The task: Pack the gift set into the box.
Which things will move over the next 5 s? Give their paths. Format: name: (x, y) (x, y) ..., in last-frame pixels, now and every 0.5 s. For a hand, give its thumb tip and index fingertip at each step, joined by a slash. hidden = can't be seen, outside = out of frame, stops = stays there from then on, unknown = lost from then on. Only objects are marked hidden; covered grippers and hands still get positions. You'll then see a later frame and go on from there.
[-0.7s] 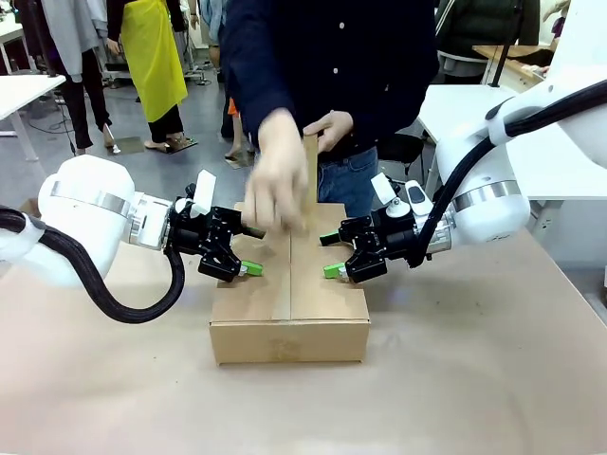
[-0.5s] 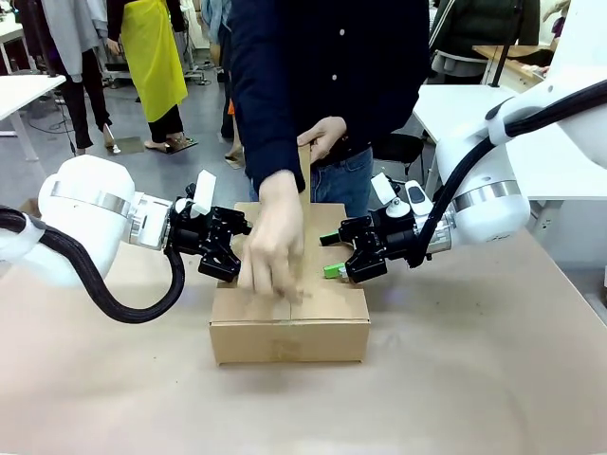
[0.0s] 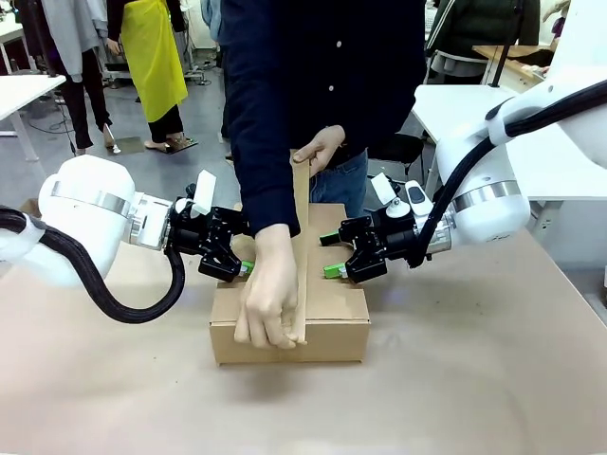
brown packing tape strip: (297, 247) (295, 252) (293, 255) (291, 258) (290, 265) (291, 269) stops
brown packing tape roll: (298, 166) (297, 168) (296, 170) (292, 173) (290, 188) (292, 195) (293, 196) (294, 196) (332, 191) hidden hidden
hand on the left: (297, 337)/(288, 346) (319, 330)/(297, 343) (335, 322)/(303, 345) (340, 311)/(304, 356) (337, 274)/(306, 331) (331, 237)/(305, 291) (322, 207)/(304, 253) (312, 178)/(303, 215) (267, 201)/(262, 212) outside outside
hand on the right: (294, 158)/(308, 175) (294, 162)/(308, 178) (292, 165)/(307, 181) (288, 169)/(303, 184) (289, 184)/(303, 197) (292, 188)/(304, 201) (295, 186)/(306, 201) (298, 184)/(307, 201) (324, 188)/(340, 200) (334, 205)/(344, 220) (340, 204)/(351, 220)

